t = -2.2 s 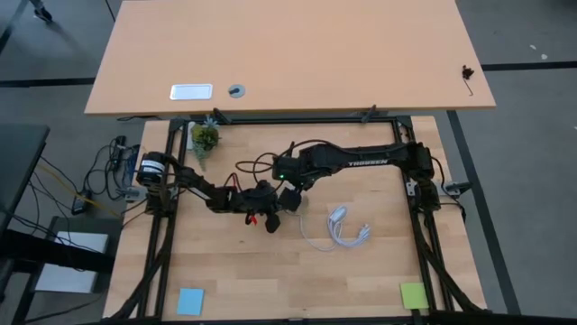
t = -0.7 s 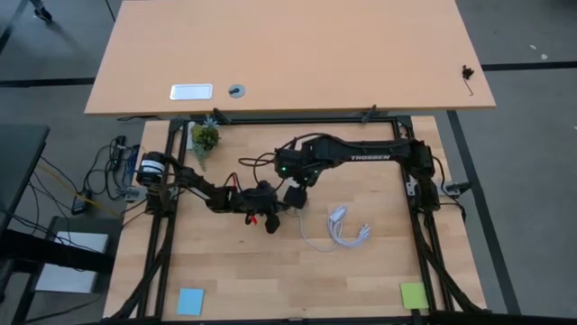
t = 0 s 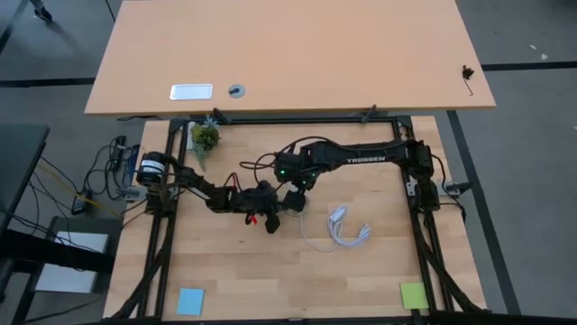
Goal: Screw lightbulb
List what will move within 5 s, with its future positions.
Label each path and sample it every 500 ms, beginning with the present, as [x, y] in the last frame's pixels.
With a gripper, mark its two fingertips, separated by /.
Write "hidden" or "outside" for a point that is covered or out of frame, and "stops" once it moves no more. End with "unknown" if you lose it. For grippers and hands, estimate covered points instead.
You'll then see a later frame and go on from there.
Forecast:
robot's right gripper: [293, 200]/[299, 185] [299, 202]/[293, 186] [294, 202]/[291, 182] [290, 198]/[300, 183] [294, 200]/[299, 185] [299, 201]/[292, 185] [296, 203]/[292, 184] [290, 197]/[299, 180] [288, 201]/[299, 186] [297, 203]/[296, 188] [306, 206]/[299, 187]

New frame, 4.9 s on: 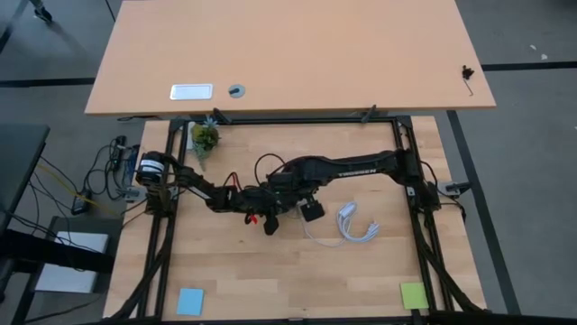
robot's right gripper: [306, 206]/[299, 187] [312, 199]/[310, 180] [314, 202]/[314, 185] [314, 214]/[316, 198] [308, 218]/[310, 203] [310, 216]/[312, 207] [307, 208]/[308, 204] [305, 207]/[308, 199] [299, 210]/[304, 193] [294, 200]/[301, 180] [292, 205]/[296, 185]

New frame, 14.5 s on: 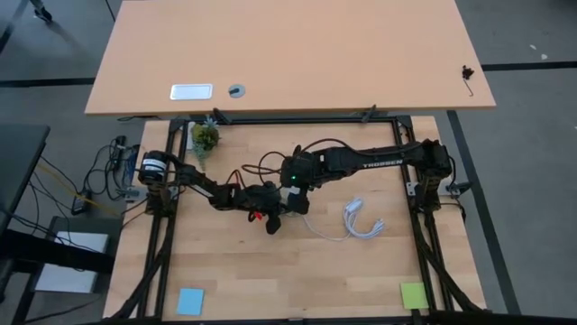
robot's right gripper: [289, 198]/[293, 179] [293, 199]/[293, 178] [301, 204]/[305, 188] [302, 214]/[303, 209] [303, 211]/[303, 210] [306, 205]/[306, 204] [306, 207]/[310, 199] [298, 207]/[304, 195] [293, 200]/[299, 189] stops

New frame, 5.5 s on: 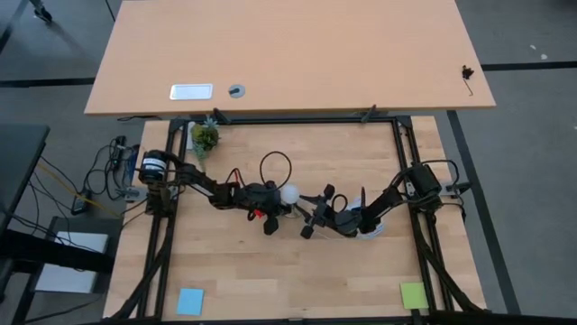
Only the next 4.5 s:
robot's right gripper: [293, 203]/[298, 195] [303, 205]/[309, 198] [294, 207]/[297, 199] [288, 193]/[290, 184] [293, 195]/[296, 184] [288, 203]/[294, 185] [290, 201]/[293, 185] [294, 209]/[289, 191] [287, 205]/[293, 186] [288, 204]/[297, 189]

